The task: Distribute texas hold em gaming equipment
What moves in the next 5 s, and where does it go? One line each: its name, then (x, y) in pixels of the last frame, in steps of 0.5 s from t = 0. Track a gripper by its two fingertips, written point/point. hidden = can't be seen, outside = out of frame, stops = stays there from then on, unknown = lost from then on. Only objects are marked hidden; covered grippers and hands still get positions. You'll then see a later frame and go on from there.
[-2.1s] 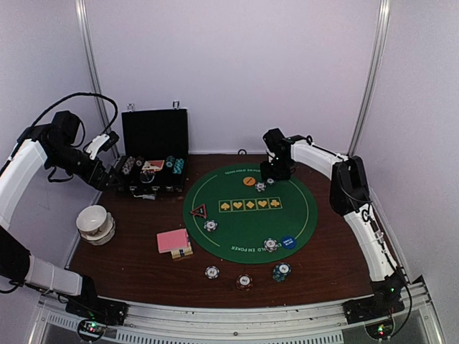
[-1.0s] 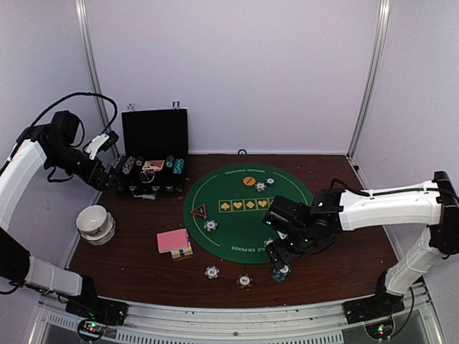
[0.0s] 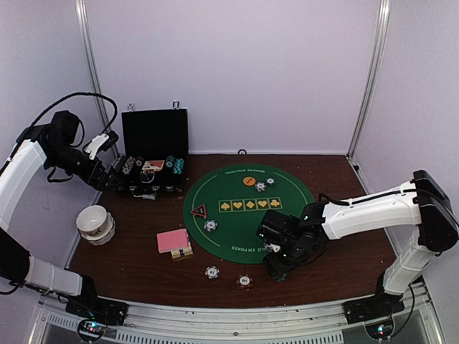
robot's right gripper: (270, 273)/(286, 264) (271, 274)/(285, 265) (277, 273)/(287, 265) (249, 244)/(260, 236) (211, 241)/(221, 235) (209, 241)/(222, 233) (216, 233)/(232, 224) (273, 266)/(291, 254) (270, 272)/(290, 261) (271, 277)/(287, 268) (273, 278)/(288, 269)

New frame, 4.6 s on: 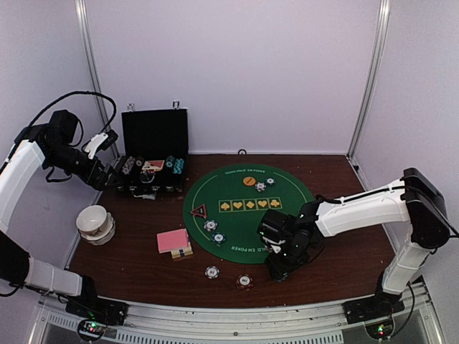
robot's right gripper: (272, 277)/(286, 269) (273, 277)/(288, 268) (274, 277)/(287, 269) (275, 275)/(285, 268) (279, 237)/(290, 232) (291, 230)/(302, 227) (291, 229)/(301, 226) (284, 223)/(303, 216) (238, 261)/(256, 242) (232, 282)/(246, 264) (235, 286)/(246, 271)

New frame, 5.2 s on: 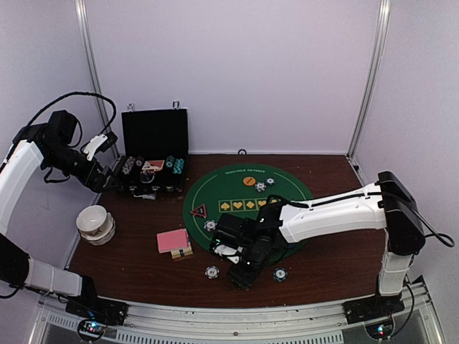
robot's right gripper: (236, 287)/(246, 273) (236, 289)/(245, 275) (238, 287)/(244, 278) (235, 261)/(242, 252) (249, 183)/(258, 180) (242, 186)/(250, 183) (243, 188)/(253, 185) (238, 186)/(251, 182) (218, 199)/(232, 190) (237, 277)/(251, 258) (235, 289)/(247, 271)

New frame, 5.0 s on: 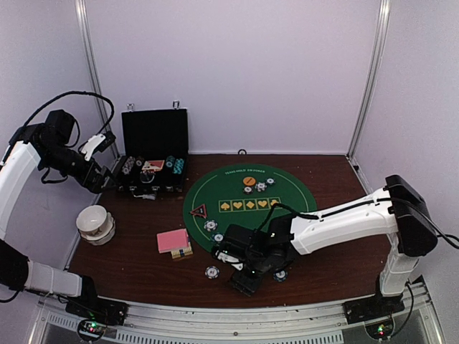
robot's right gripper: (236, 289)/(247, 271) (238, 288)/(246, 275) (239, 284)/(245, 273) (227, 255)/(235, 246) (226, 254)/(234, 245) (222, 251)/(232, 242) (226, 252)/(240, 238) (233, 286)/(245, 266) (236, 289)/(246, 273) (239, 288)/(245, 277) (241, 286)/(247, 276)

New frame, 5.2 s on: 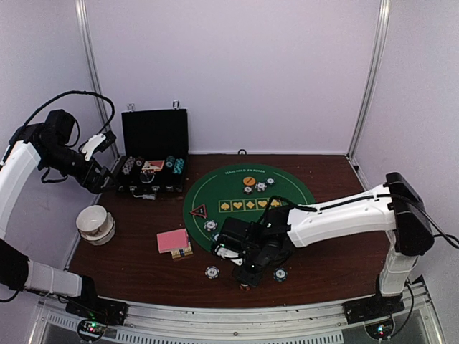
robot's left gripper: (105, 174)/(119, 186) (105, 174)/(119, 186) (105, 175)/(119, 187) (112, 190)/(125, 203) (134, 209)/(143, 227) (152, 223)/(159, 243) (159, 228)/(163, 250) (160, 229)/(164, 252) (163, 229)/(165, 252) (165, 231)/(166, 254) (165, 232)/(166, 255)
robot's right gripper: (241, 281)/(247, 270) (267, 228)/(277, 221) (299, 208)/(309, 205) (301, 217)/(311, 216) (297, 211)/(317, 209) (268, 192)/(292, 193) (255, 194)/(279, 196) (252, 195)/(277, 198) stops

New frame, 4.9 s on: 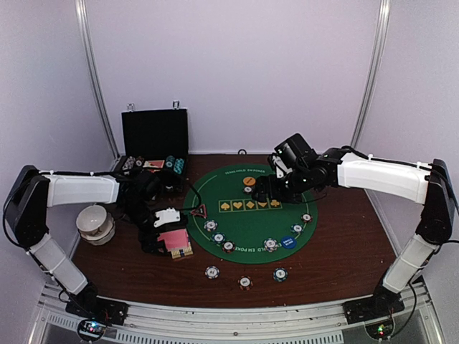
pink deck of playing cards: (173, 240) (173, 240) (173, 240) (173, 240) (173, 239) (172, 235) (177, 210) (182, 196) (185, 195) stops
robot's left gripper: (165, 232)/(166, 254) (166, 231)/(167, 254) (166, 232)/(167, 255) (167, 234)/(167, 255) (166, 237)/(167, 253) (164, 231)/(165, 247) (169, 207)/(170, 224) (174, 198)/(175, 213) (176, 197)/(178, 212) (181, 198)/(183, 213) (181, 191)/(184, 213)
robot's right gripper: (252, 198)/(276, 199) (252, 198)/(276, 200) (252, 198)/(276, 200) (252, 199)/(275, 200) (252, 200)/(275, 201) (248, 198)/(270, 201) (226, 192)/(244, 202) (198, 191)/(213, 204) (188, 193)/(199, 205) (185, 195)/(189, 201) (185, 196)/(187, 199)

